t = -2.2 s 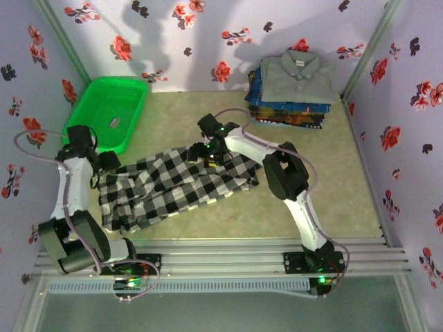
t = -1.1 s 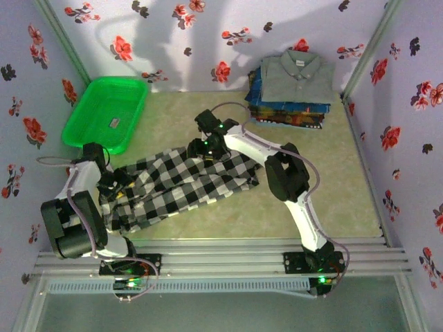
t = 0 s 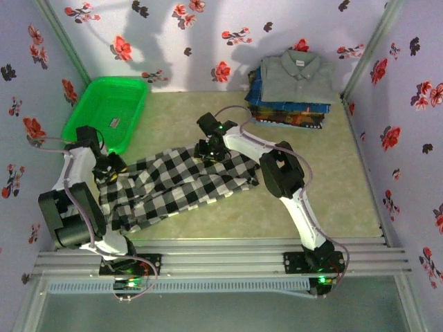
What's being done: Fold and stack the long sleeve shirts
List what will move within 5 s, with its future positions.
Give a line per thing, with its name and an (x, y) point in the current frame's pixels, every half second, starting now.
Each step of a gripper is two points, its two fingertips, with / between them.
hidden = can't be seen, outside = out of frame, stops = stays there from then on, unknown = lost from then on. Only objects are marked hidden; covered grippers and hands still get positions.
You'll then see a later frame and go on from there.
black and white checkered shirt: (173, 185) (173, 185) (173, 185) (173, 185) (174, 184) (174, 183) (173, 180) (173, 176) (175, 174) (177, 172) (180, 167)
robot's left gripper: (117, 174)/(123, 169) (124, 187)/(132, 180) (121, 189)/(130, 182) (126, 186)/(128, 184) (119, 177)/(121, 176) (110, 183)/(124, 173) (158, 158)/(161, 157) (152, 182)/(155, 181) (164, 182)/(172, 174) (145, 189)/(156, 181) (159, 193)/(169, 187)
robot's right gripper: (199, 157)/(211, 160) (198, 157)/(210, 159) (198, 157)/(210, 160) (198, 157)/(210, 160) (203, 158)/(216, 160) (206, 158)/(220, 160) (231, 172)/(239, 174) (223, 162)/(230, 165) (203, 110)/(211, 119) (188, 157)/(200, 162) (194, 166)/(203, 171)

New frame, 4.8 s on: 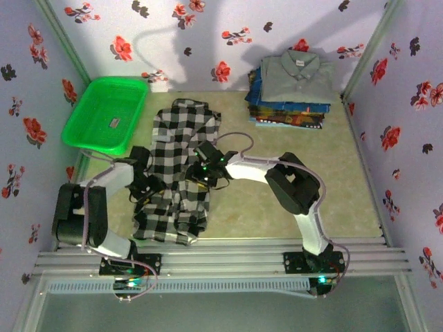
black and white checkered shirt: (178, 171) (183, 160) (186, 152) (186, 152) (186, 152) (186, 152) (185, 154) stops
robot's left gripper: (150, 199)/(160, 192) (166, 182)/(177, 174) (152, 193)/(167, 181) (153, 206)/(167, 194) (151, 206)/(165, 194) (149, 207)/(162, 194) (148, 208)/(161, 195) (147, 212)/(160, 199) (142, 212)/(157, 197) (144, 209)/(160, 196) (152, 205)/(165, 193)
robot's right gripper: (189, 179)/(199, 183) (200, 143)/(211, 151) (214, 158)/(232, 164) (201, 194)/(214, 191) (202, 188)/(212, 184) (207, 186)/(207, 186) (202, 185)/(202, 185) (201, 192)/(202, 192) (196, 193)/(214, 191) (217, 193)/(235, 193) (211, 191)/(228, 193)

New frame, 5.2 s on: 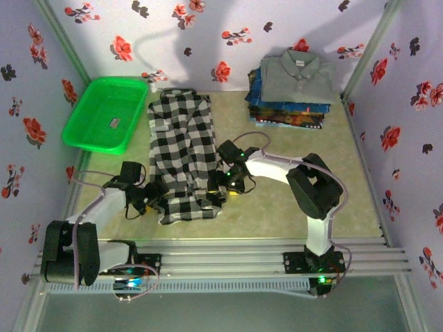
black and white checkered shirt: (184, 156) (183, 154) (182, 153) (181, 145) (181, 134) (181, 130) stops
robot's left gripper: (153, 205)/(166, 193) (159, 200)/(168, 191) (167, 192)/(168, 191) (161, 171)/(161, 171) (154, 153)/(155, 153) (156, 143)/(156, 143) (154, 140)/(155, 140) (153, 140)/(157, 127) (142, 134)/(149, 112) (148, 160)/(152, 157) (156, 165)/(159, 162)
robot's right gripper: (211, 191)/(228, 193) (215, 191)/(226, 193) (209, 192)/(210, 193) (206, 166)/(207, 167) (208, 140)/(208, 140) (209, 134)/(210, 134) (209, 129)/(209, 130) (204, 123)/(209, 129) (217, 115)/(229, 122) (207, 158)/(208, 158) (199, 148)/(201, 149)

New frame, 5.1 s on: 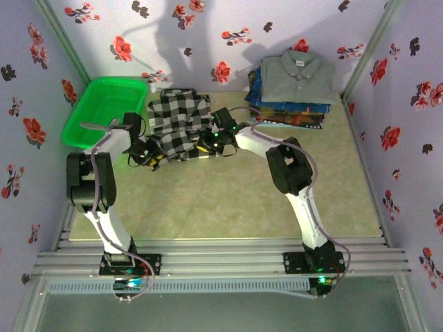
black and white checkered shirt: (181, 127) (180, 127) (180, 127) (180, 127) (180, 127) (180, 127) (179, 127) (179, 127) (179, 127) (179, 127) (192, 136)
robot's left gripper: (157, 161)/(160, 158) (160, 123)/(165, 114) (141, 131)/(151, 113) (149, 170)/(158, 154) (152, 154)/(155, 147) (165, 123)/(166, 122) (172, 110)/(178, 100) (159, 116)/(170, 103) (147, 174)/(160, 155) (153, 166)/(159, 152) (157, 163)/(159, 160)
robot's right gripper: (198, 146)/(200, 147) (192, 105)/(195, 113) (198, 117)/(208, 125) (201, 152)/(208, 154) (201, 154)/(207, 155) (201, 157)/(207, 158) (199, 161)/(206, 163) (201, 153)/(213, 155) (213, 134)/(228, 138) (207, 141)/(218, 146) (214, 158)/(214, 158)

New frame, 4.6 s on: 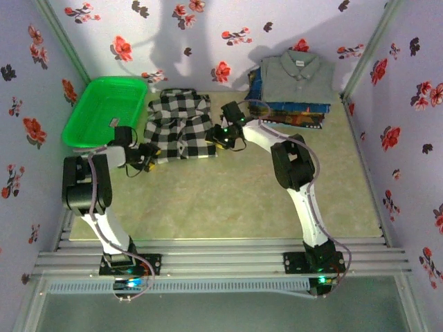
black and white checkered shirt: (179, 127) (195, 138) (207, 155) (217, 169) (217, 169) (218, 169) (220, 168) (220, 168) (212, 174) (205, 179) (201, 182)
robot's left gripper: (154, 162)/(159, 152) (158, 164)/(161, 162) (171, 138)/(175, 137) (148, 137)/(164, 126) (162, 179)/(175, 167) (168, 177)/(179, 166) (181, 170)/(185, 167) (179, 148)/(180, 147) (180, 146)/(181, 146) (182, 153)/(183, 153) (183, 152)/(185, 152)
robot's right gripper: (207, 141)/(215, 145) (217, 168)/(217, 168) (185, 198)/(188, 202) (183, 180)/(194, 192) (211, 156)/(212, 156) (213, 165)/(214, 165) (217, 166)/(217, 166) (211, 169)/(212, 169) (187, 175)/(190, 177) (204, 165)/(211, 170) (224, 170)/(234, 176)

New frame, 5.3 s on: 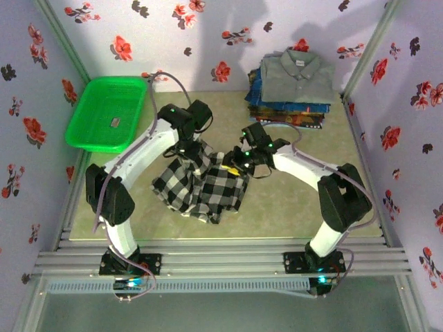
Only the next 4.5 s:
black and white checkered shirt: (201, 183) (204, 184) (209, 185) (212, 185) (214, 186) (216, 187) (218, 188) (219, 188) (220, 187) (273, 165)
robot's left gripper: (183, 154)/(185, 154) (189, 157)/(190, 157) (200, 169)/(201, 170) (210, 168)/(211, 169) (223, 173)/(224, 173) (240, 167)/(258, 174) (186, 162)/(206, 156) (195, 181)/(211, 173) (194, 183)/(211, 174) (160, 159)/(179, 149)
robot's right gripper: (223, 166)/(229, 170) (196, 175)/(197, 176) (216, 161)/(221, 167) (248, 167)/(256, 174) (261, 177)/(269, 185) (263, 185)/(272, 195) (243, 185)/(257, 194) (232, 187)/(248, 194) (240, 188)/(242, 189) (281, 157)/(282, 157)

